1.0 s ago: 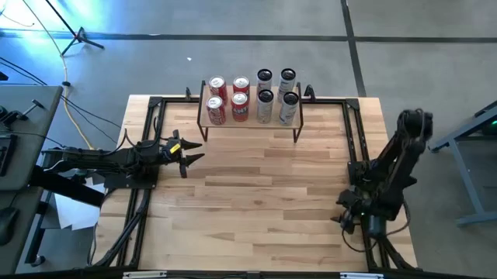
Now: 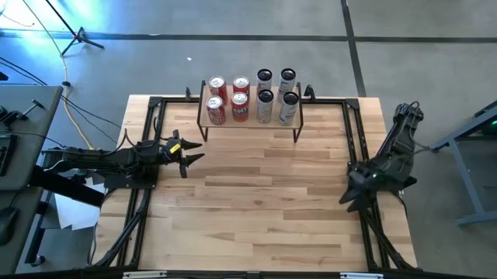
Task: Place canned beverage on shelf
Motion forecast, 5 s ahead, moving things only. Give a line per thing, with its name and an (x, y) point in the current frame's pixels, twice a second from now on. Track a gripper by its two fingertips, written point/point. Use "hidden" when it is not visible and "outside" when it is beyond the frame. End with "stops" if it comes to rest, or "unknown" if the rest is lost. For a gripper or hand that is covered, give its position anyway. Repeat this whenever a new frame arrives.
robot's left gripper: (203, 146)/(205, 154) (203, 146)/(205, 154) (203, 146)/(205, 154) (203, 146)/(205, 154) (203, 146)/(205, 154) (202, 145)/(204, 153) (198, 136)/(201, 143) stops
robot's right gripper: (339, 205)/(346, 212) (351, 207)/(343, 208) (356, 222)/(337, 206) (322, 189)/(314, 172) (311, 148)/(314, 137) (313, 138)/(318, 128) stops

